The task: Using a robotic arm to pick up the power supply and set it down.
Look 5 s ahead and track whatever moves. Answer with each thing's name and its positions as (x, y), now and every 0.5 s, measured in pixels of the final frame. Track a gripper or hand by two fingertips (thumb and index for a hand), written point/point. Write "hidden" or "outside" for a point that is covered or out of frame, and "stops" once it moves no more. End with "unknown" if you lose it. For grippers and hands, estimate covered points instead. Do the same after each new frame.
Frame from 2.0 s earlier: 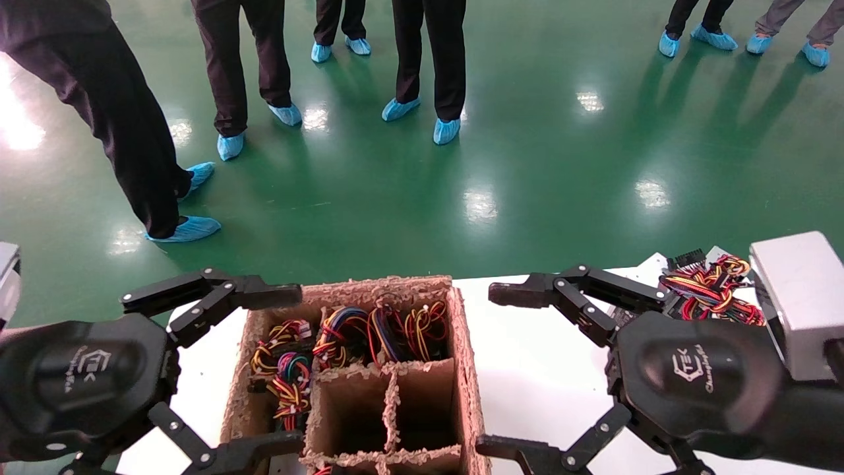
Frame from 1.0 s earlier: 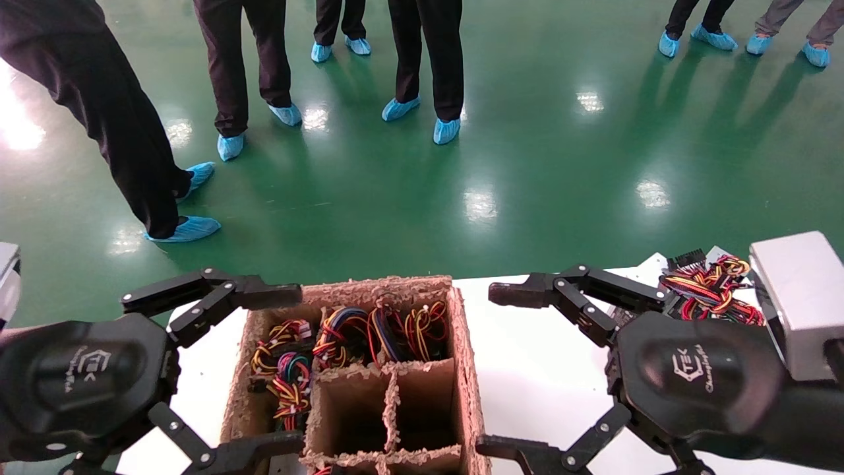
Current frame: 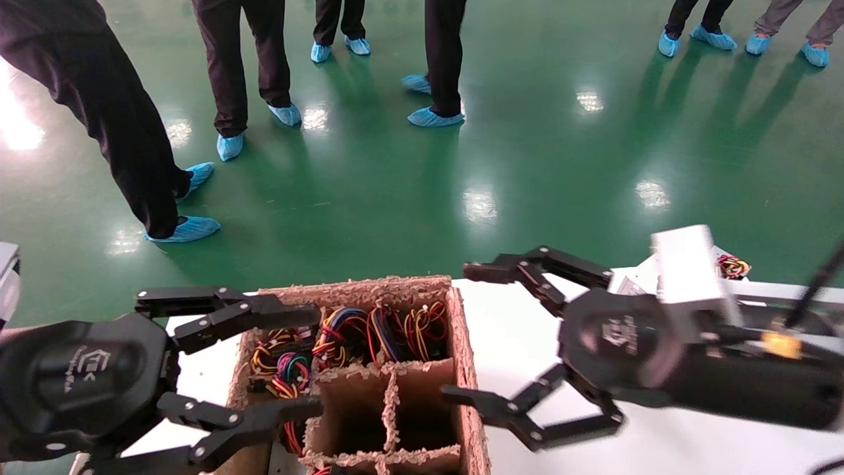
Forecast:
grey power supply with coloured cables: (353, 356) (353, 356) (353, 356) (353, 356) (353, 356) (353, 356) (356, 341) (369, 262) (382, 184) (404, 130) (460, 175)
robot's left gripper: (312, 417)/(313, 318) (323, 384)/(323, 343) (326, 367)/(326, 358) stops
robot's right gripper: (446, 409)/(458, 311) (381, 404)/(391, 317) (347, 383)/(355, 306) (340, 381)/(346, 313) (335, 373)/(339, 325) (335, 357)/(337, 338) (332, 326)/(333, 321) (328, 253)/(329, 249) (332, 104)/(334, 102) outside (499, 42)/(502, 41)

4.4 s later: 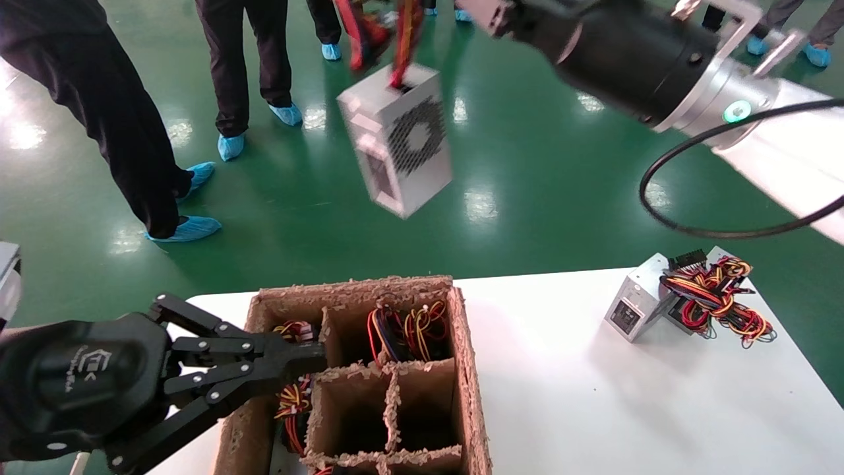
grey power supply with coloured cables: (393, 121) (449, 166) (504, 210) (554, 254) (579, 289) (593, 296) stops
bystander's hand: outside outside outside (99, 85)/(94, 98) (89, 103)/(85, 117) stops
robot's right gripper: outside (489, 19)/(491, 18) (531, 115)/(533, 114) (565, 186)/(567, 185) (597, 226)/(599, 225) (615, 230)/(617, 229) (614, 227)/(616, 226) (620, 244)/(622, 244) (626, 261)/(628, 260) stops

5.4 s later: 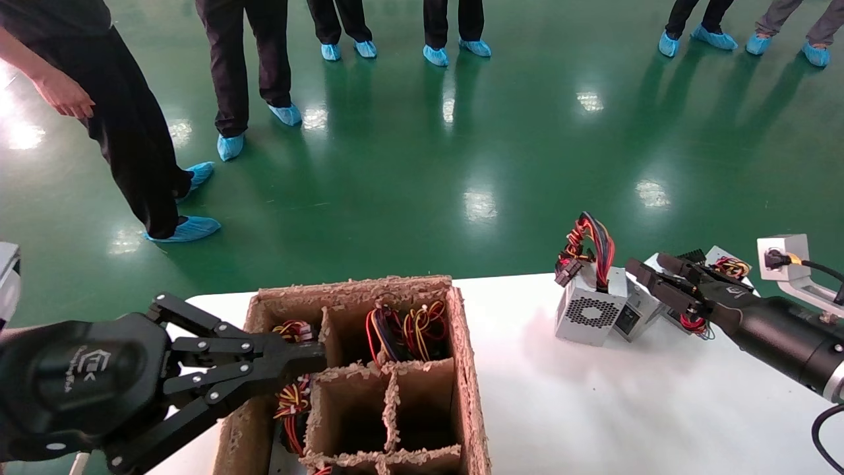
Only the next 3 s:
bystander's hand: (95, 104)/(92, 116) (98, 103)/(96, 116) (98, 101)/(95, 114) (75, 87)/(72, 101) (46, 71)/(44, 84) (58, 69)/(57, 81) (65, 67)/(65, 79)
robot's left gripper: (326, 366)/(326, 359) (326, 366)/(326, 359) (326, 366)/(326, 359) (326, 367)/(325, 358) (324, 382)/(324, 344) (313, 414)/(314, 320) (300, 437)/(303, 305)
robot's right gripper: (623, 266)/(639, 262) (611, 253)/(638, 242) (608, 236)/(639, 213) (589, 235)/(616, 198) (551, 280)/(570, 219) (500, 419)/(505, 310) outside/(484, 356)

